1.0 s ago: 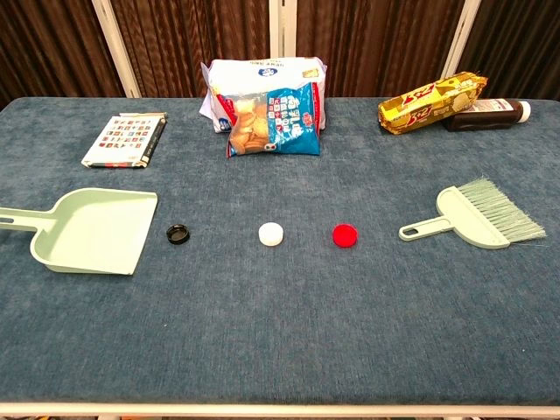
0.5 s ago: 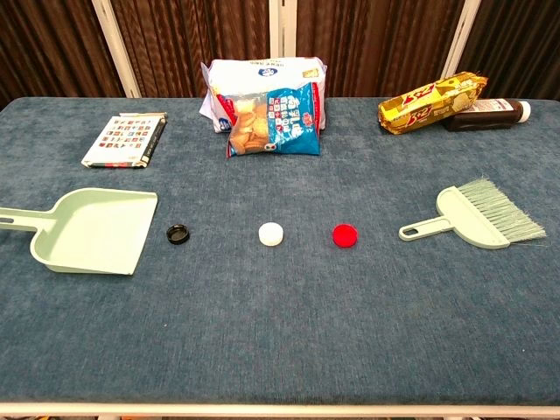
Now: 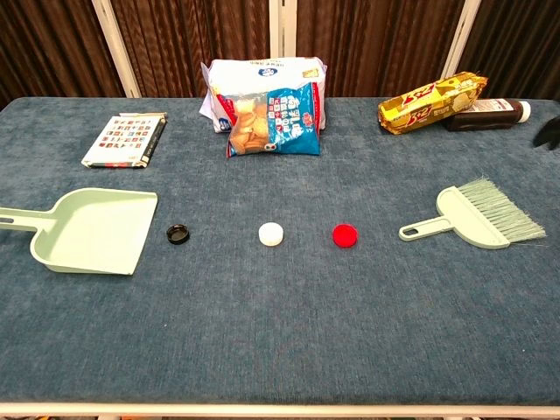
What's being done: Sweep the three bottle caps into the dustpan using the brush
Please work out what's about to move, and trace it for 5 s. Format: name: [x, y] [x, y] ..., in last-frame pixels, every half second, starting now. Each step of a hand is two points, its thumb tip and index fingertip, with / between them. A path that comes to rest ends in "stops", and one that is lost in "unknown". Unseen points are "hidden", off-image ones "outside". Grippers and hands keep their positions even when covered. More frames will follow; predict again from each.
pale green hand brush: [478, 216] [478, 216] [478, 216] [478, 217] [479, 213] [529, 124] [553, 70] [554, 73] [556, 81] [557, 87] [557, 89]
pale green dustpan: [89, 230] [89, 230] [89, 230] [89, 230] [89, 230] [89, 230] [89, 230] [89, 230] [89, 230] [92, 231] [109, 231]
left hand: outside outside outside outside outside outside [14, 219]/[33, 179] [16, 237]/[31, 202] [26, 237]/[34, 213] [36, 235]/[37, 215] [53, 231]/[53, 211]
right hand: [558, 179]/[536, 144] [466, 226]/[427, 192] [443, 234]/[417, 213] [440, 237]/[422, 220] [437, 232]/[422, 218] [484, 133]/[469, 112] [518, 67]/[520, 49] [524, 74]/[525, 57] [527, 82]/[528, 65] [528, 90]/[529, 73] [531, 93]/[533, 75]

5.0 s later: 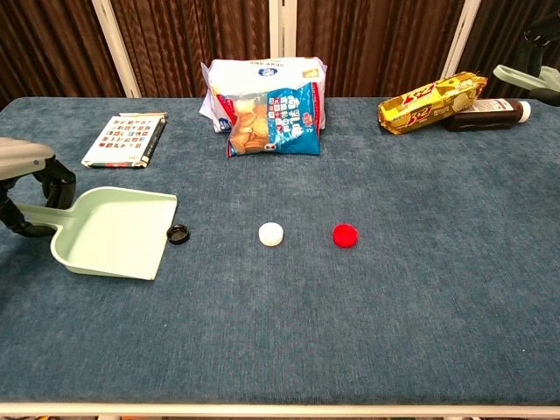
pale green hand brush: [557, 89] [558, 94] [466, 186] [371, 198] [324, 205] [301, 209] [284, 209] [272, 205] [267, 191] [386, 166] [450, 214]
pale green dustpan: [109, 231] [150, 228] [155, 230] [159, 231] [176, 231] [204, 232] [229, 233] [248, 234] [257, 233] [250, 228] [250, 228]
black bottle cap: [178, 234] [204, 231] [208, 233] [211, 233] [229, 234] [250, 236] [264, 236] [265, 246] [257, 250] [248, 245] [248, 245]
white bottle cap: [270, 234] [270, 234] [270, 234] [270, 234] [270, 234] [274, 234] [284, 229] [277, 230] [265, 232] [258, 227] [258, 227]
red bottle cap: [345, 235] [345, 235] [345, 235] [345, 235] [337, 237] [314, 243] [298, 246] [287, 253] [278, 261] [273, 255] [273, 255]
left hand: [53, 231]/[53, 211] [97, 225]/[95, 205] [102, 228]/[101, 207] [106, 228]/[104, 209] [124, 228]/[122, 209] [153, 227]/[149, 208] [179, 226]/[174, 207] [197, 230]/[192, 209] [207, 228]/[201, 207] [200, 216]/[208, 194] [138, 170]/[150, 121]
right hand: [531, 93]/[533, 75] [535, 101]/[536, 82] [436, 165]/[431, 149] [343, 179]/[341, 164] [296, 187]/[296, 172] [272, 191]/[271, 176] [256, 190]/[255, 175] [244, 184]/[246, 169] [243, 168]/[246, 153] [359, 155]/[352, 136] [443, 208]/[419, 185]

